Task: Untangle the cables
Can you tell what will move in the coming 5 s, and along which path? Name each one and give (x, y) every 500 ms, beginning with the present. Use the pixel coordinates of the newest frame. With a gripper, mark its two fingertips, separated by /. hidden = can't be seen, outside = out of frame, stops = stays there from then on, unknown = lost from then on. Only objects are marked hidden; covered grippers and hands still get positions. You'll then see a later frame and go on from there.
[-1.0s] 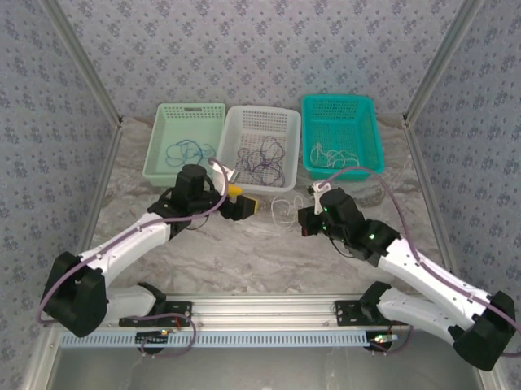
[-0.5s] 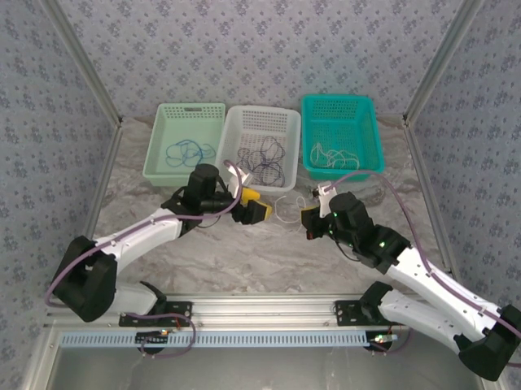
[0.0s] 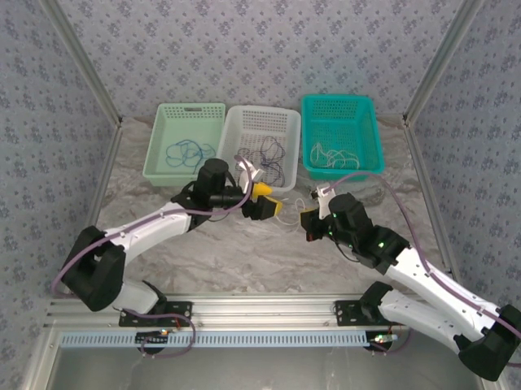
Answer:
white cable: (291, 213) (290, 213) (288, 206) (287, 203) (293, 195) (299, 190) (304, 193) (310, 179) (332, 152) stops
robot's left gripper: (272, 192)/(281, 205) (287, 198)/(288, 200) (288, 187)/(288, 187) (288, 180)/(288, 180) (293, 170)/(293, 170) (297, 170)/(297, 170) (301, 167)/(301, 167) (288, 113)/(288, 113) (307, 93)/(310, 95) (305, 109)/(318, 113) (304, 107)/(320, 113)
robot's right gripper: (301, 214)/(301, 214) (302, 213)/(303, 213) (302, 217)/(323, 214) (303, 217)/(321, 221) (300, 210)/(313, 217) (301, 201)/(310, 209) (303, 208)/(304, 208) (320, 227)/(321, 227) (342, 175)/(343, 176) (349, 136)/(350, 136) (352, 95)/(353, 95)

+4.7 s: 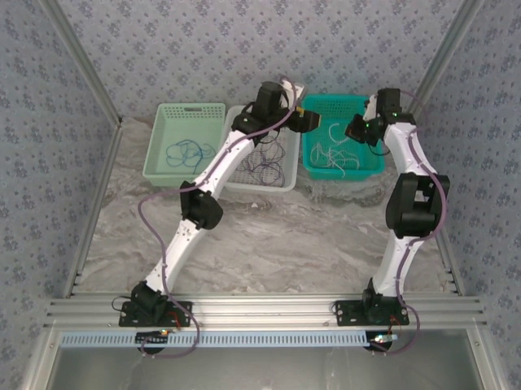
robot's left gripper: (303, 112)/(318, 118) (303, 108)/(320, 115) (299, 118)/(319, 127) (263, 102)/(289, 111) (223, 105)/(251, 112) (188, 78)/(223, 88) (147, 131)/(184, 140) (142, 194)/(173, 194) (148, 189)/(176, 188) (152, 188)/(179, 187) (152, 186)/(179, 185)
robot's right gripper: (347, 133)/(348, 133) (346, 105)/(346, 105) (329, 147)/(346, 159) (340, 132)/(366, 138) (352, 158)/(380, 162) (352, 151)/(381, 154) (350, 150)/(379, 151) (351, 165)/(380, 166) (349, 165)/(377, 165) (348, 169)/(375, 170) (348, 182)/(375, 183)

